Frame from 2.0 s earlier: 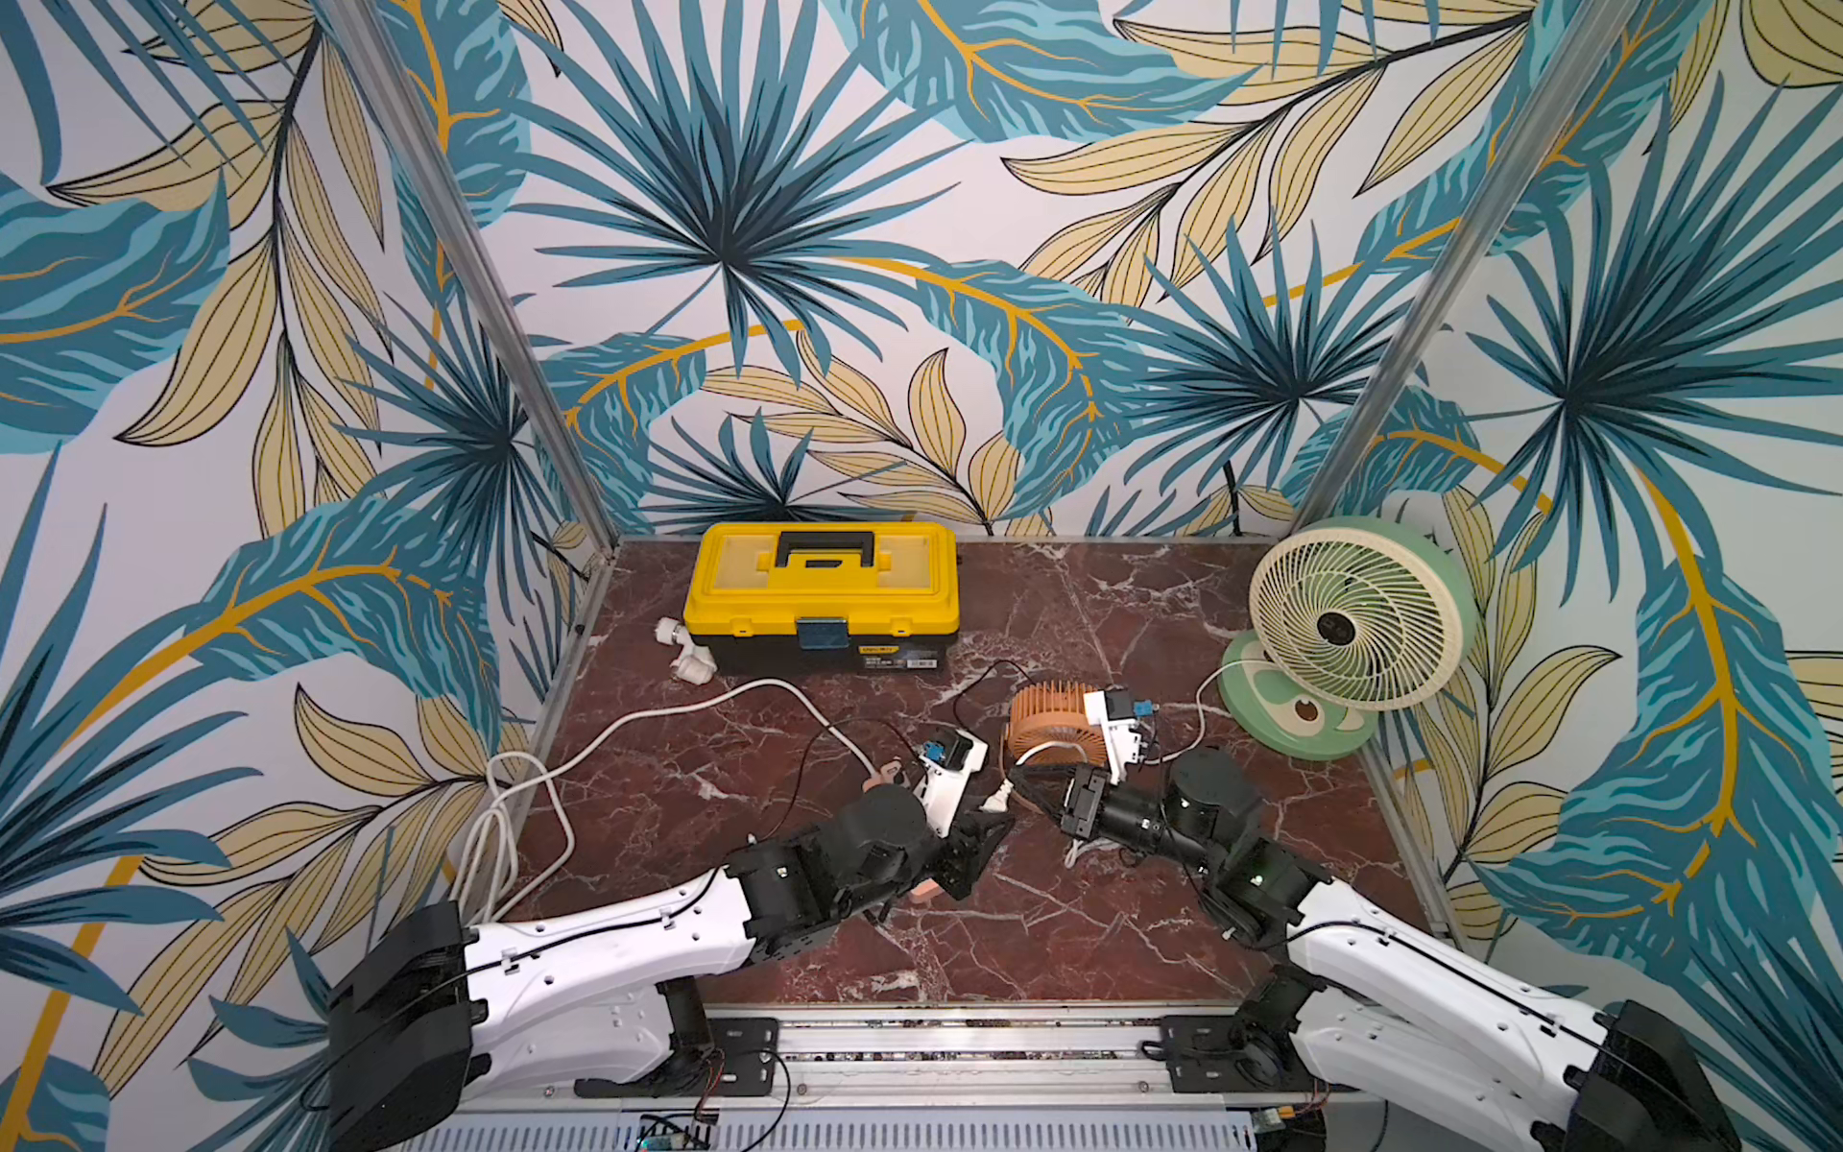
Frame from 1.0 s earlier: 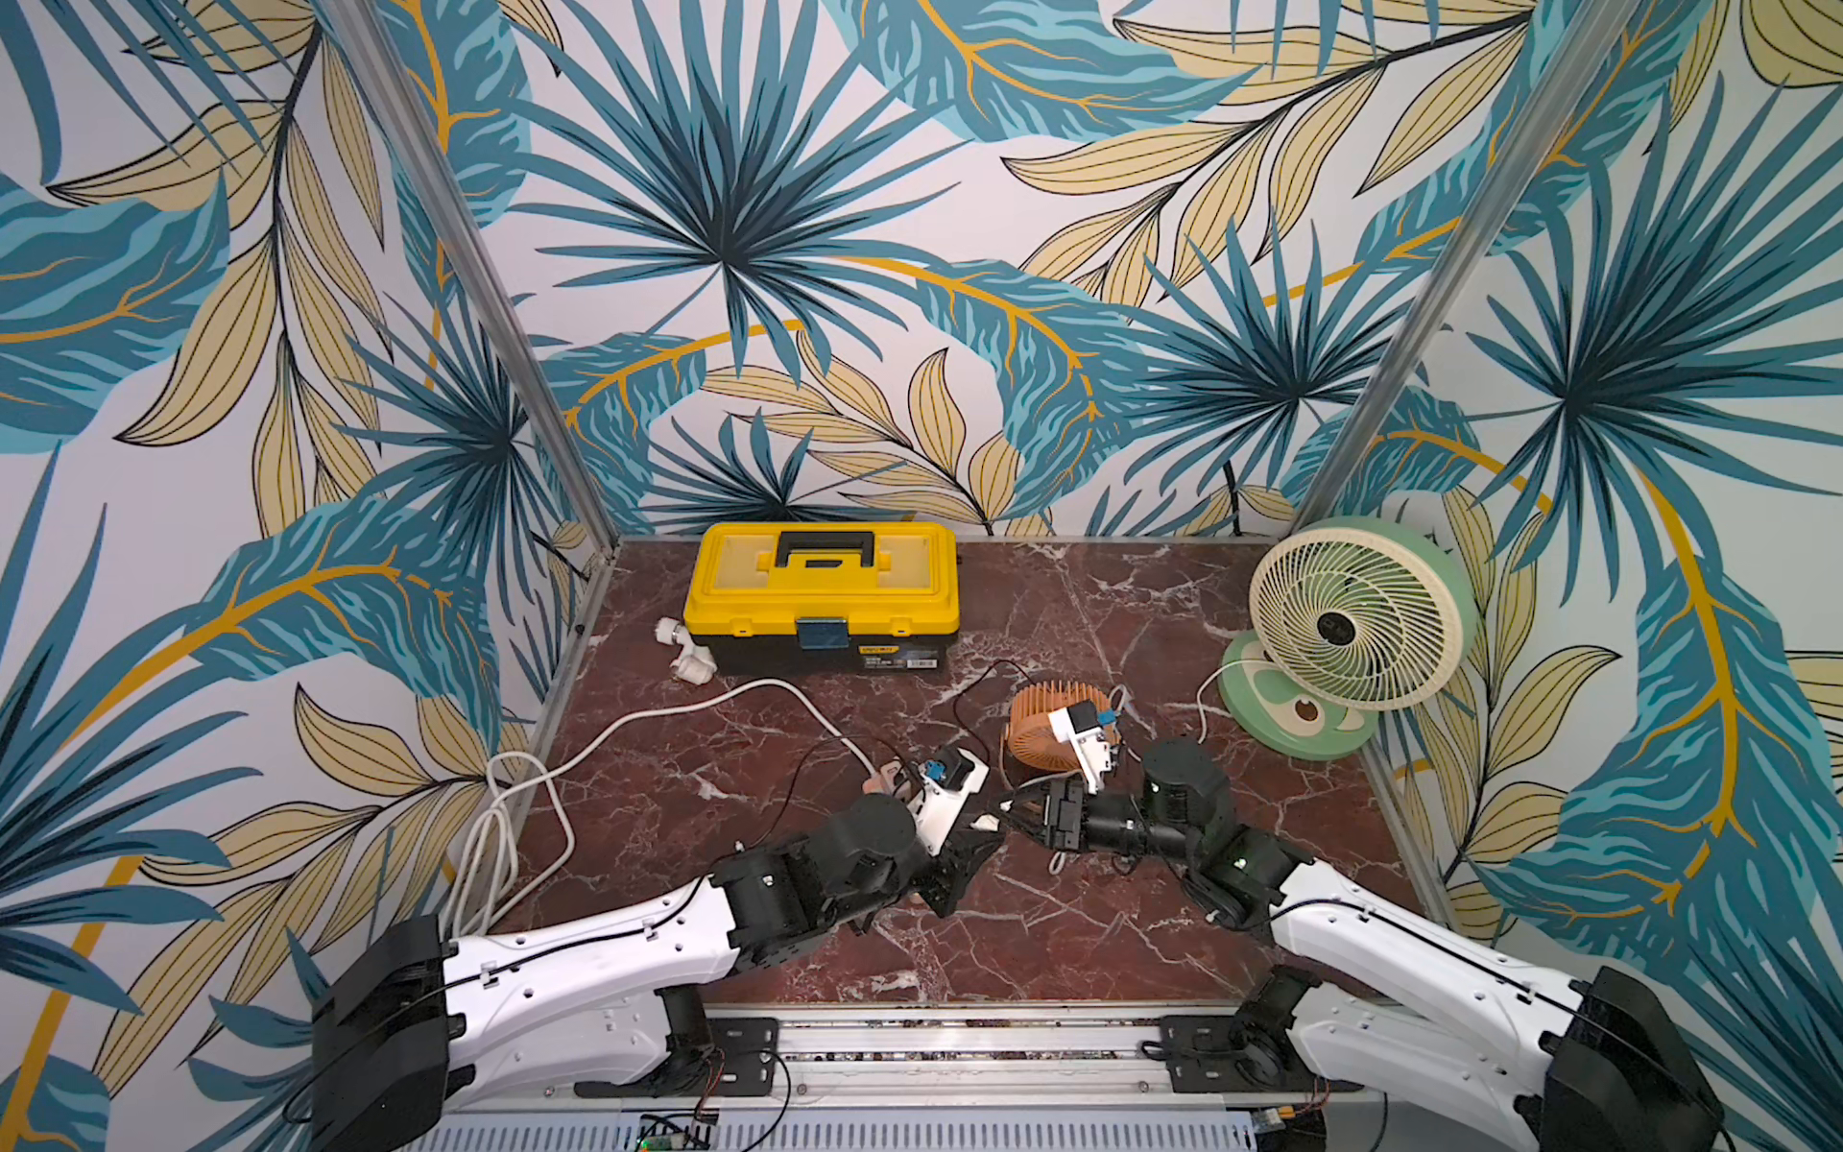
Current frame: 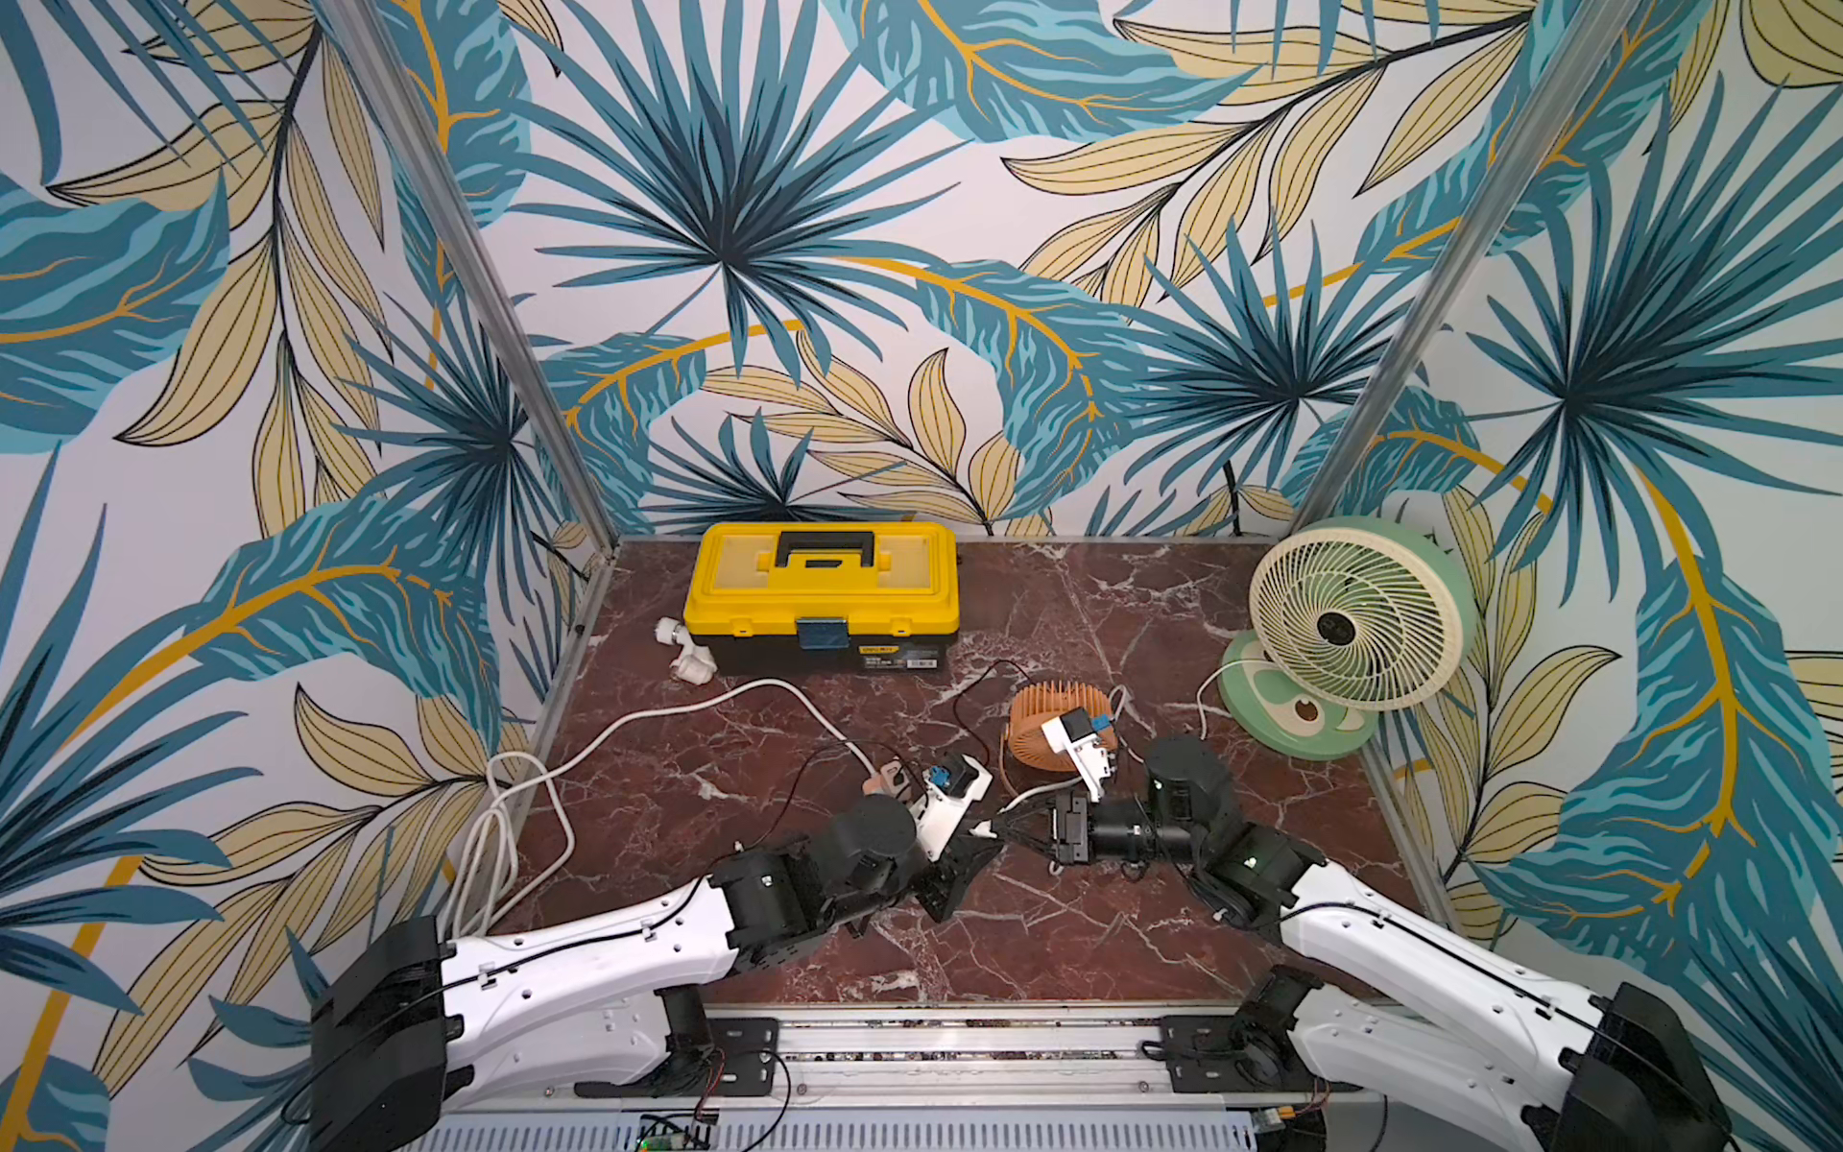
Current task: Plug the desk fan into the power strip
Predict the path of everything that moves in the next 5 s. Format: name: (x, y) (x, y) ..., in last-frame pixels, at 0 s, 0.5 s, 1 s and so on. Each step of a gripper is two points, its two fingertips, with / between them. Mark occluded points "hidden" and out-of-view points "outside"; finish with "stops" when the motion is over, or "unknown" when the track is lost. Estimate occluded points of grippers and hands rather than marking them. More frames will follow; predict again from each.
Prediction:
white fan plug: (985, 829) (993, 827) (995, 812) (980, 806) (960, 811) (946, 815) (934, 819) (919, 819) (909, 816) stops
robot's left gripper: (987, 826)/(1000, 841) (939, 787)/(992, 832) (864, 844)/(911, 857) (855, 855)/(895, 859) (866, 853)/(902, 854) (864, 854)/(899, 853) (881, 857)/(913, 856) stops
robot's right gripper: (993, 824)/(995, 824) (1004, 817)/(1006, 816) (1005, 805)/(1009, 803) (987, 793)/(993, 791) (965, 802)/(970, 800) (961, 815)/(966, 813) (945, 824)/(950, 821) (919, 812)/(924, 809) stops

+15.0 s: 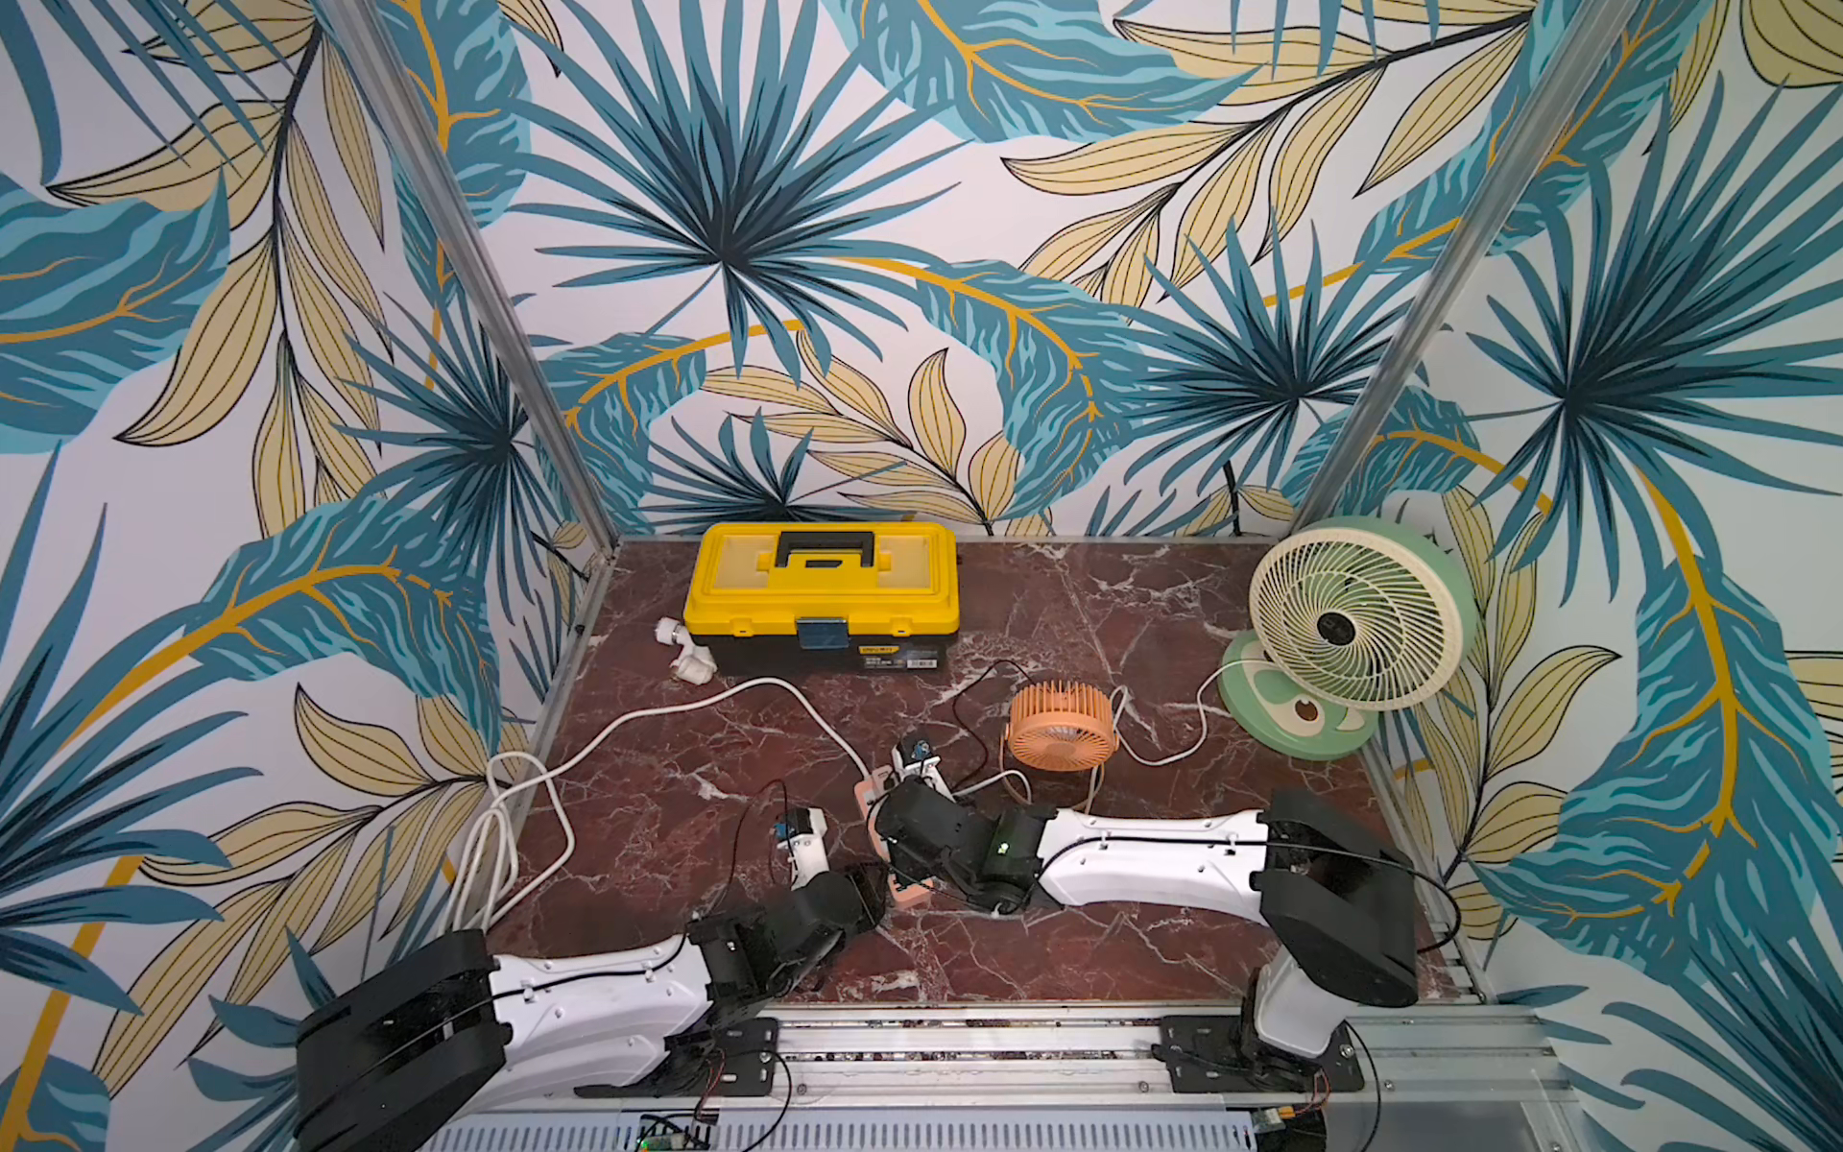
robot's left gripper: (859, 873)/(884, 865) (851, 873)/(876, 865) (850, 873)/(875, 865) (849, 873)/(875, 865) (849, 873)/(875, 865) (843, 871)/(869, 863) (845, 871)/(871, 863) (845, 871)/(871, 863) (805, 807)/(872, 794) (621, 724)/(707, 677) (633, 731)/(707, 707)
robot's right gripper: (904, 825)/(909, 823) (903, 824)/(909, 822) (902, 824)/(908, 822) (904, 835)/(910, 833) (904, 837)/(910, 836) (892, 826)/(897, 824) (903, 840)/(915, 836) (908, 880)/(934, 864) (1047, 808)/(1132, 788) (1214, 754)/(1299, 787) (1258, 737)/(1335, 774)

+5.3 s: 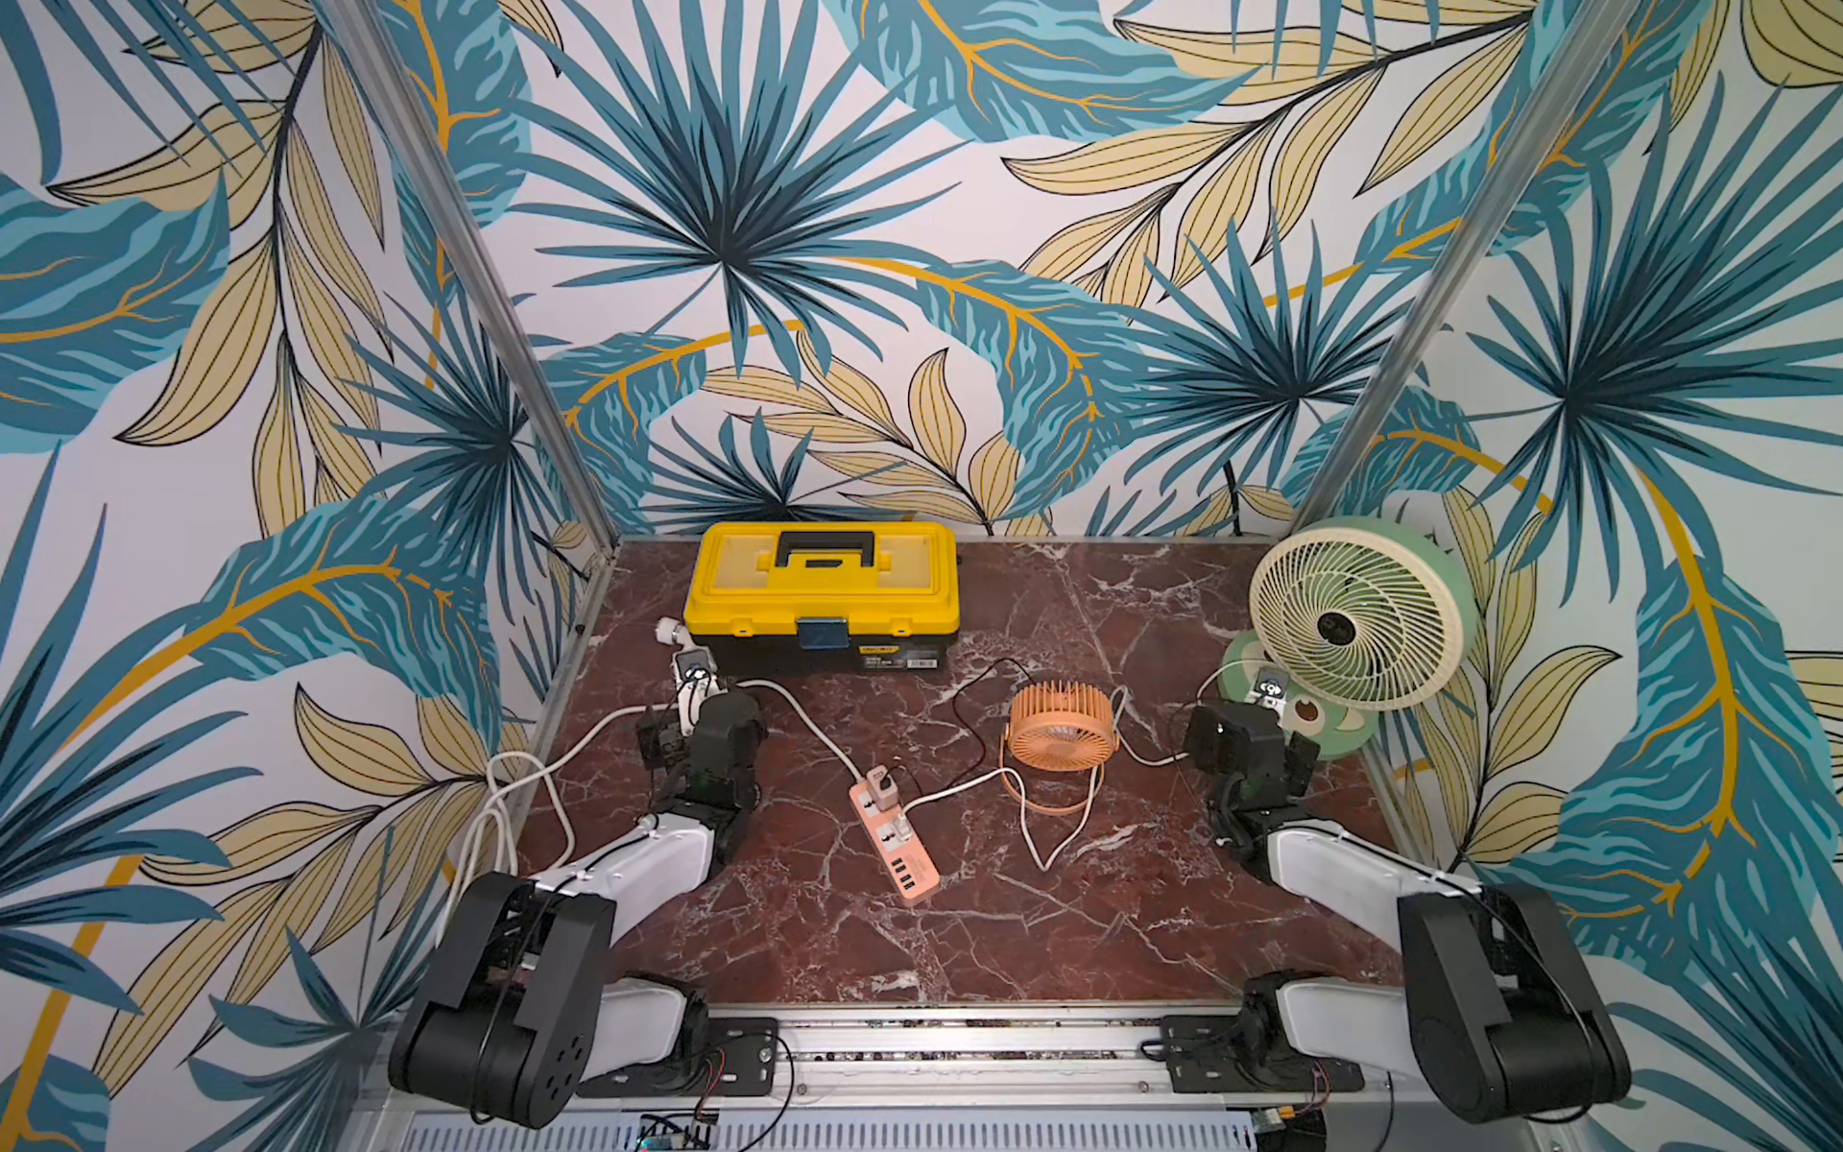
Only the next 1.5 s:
robot's left gripper: (650, 709)/(725, 691) (659, 699)/(733, 688) (667, 686)/(740, 679) (681, 686)/(754, 683)
robot's right gripper: (1216, 711)/(1291, 735) (1187, 696)/(1260, 707) (1167, 695)/(1239, 701) (1163, 684)/(1233, 690)

